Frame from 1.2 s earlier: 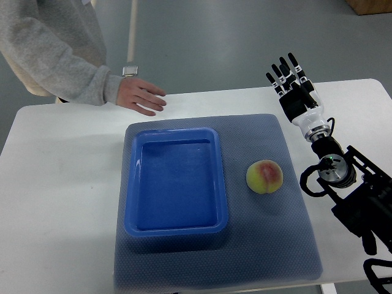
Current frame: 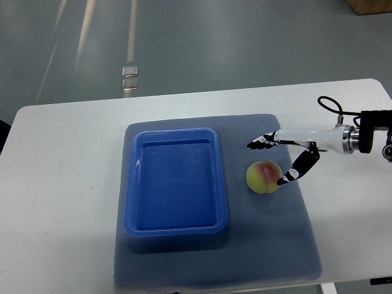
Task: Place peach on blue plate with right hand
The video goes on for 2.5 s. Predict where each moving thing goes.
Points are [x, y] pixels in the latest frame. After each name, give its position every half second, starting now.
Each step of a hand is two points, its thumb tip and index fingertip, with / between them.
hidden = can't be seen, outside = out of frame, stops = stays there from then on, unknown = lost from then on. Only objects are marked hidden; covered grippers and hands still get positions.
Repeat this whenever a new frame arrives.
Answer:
yellow-red peach: [265, 177] [246, 157] [223, 133] [206, 146] [188, 158] [171, 171]
right robot hand: [278, 183]/[248, 146] [258, 170]/[231, 136] [233, 148]/[210, 118] [261, 126]/[241, 98] [289, 105]/[272, 79] [316, 83]/[303, 59]

